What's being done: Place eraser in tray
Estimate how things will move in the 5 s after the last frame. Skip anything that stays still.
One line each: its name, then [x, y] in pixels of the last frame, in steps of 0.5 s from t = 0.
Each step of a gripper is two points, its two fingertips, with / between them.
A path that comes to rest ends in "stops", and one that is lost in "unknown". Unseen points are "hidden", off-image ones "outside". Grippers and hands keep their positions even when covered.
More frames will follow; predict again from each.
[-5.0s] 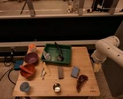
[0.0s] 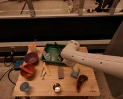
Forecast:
robot gripper: [75, 72]/[77, 70] [73, 72]/[76, 71] [71, 72]/[75, 71] [69, 72]/[74, 71] [67, 72]/[73, 72] [65, 73]/[72, 72] [63, 73]/[70, 73] [61, 73]/[69, 73] [59, 73]/[68, 74] [57, 73]/[67, 74] [55, 73]/[66, 75]

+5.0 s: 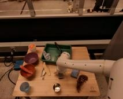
gray rectangular eraser: [61, 73] [61, 71] [60, 69] [60, 67] [60, 66] [60, 64] [60, 62] [60, 60] [60, 59] [59, 57] [59, 55]
robot gripper: [55, 73]/[66, 75] [55, 72]/[65, 73] [55, 70]/[65, 71] [56, 68]/[64, 69] [56, 67]/[64, 68] [56, 65]/[64, 66] [56, 63]/[63, 64] [56, 61]/[63, 62] [56, 60]/[62, 61] [56, 58]/[62, 59] [57, 56]/[61, 57]

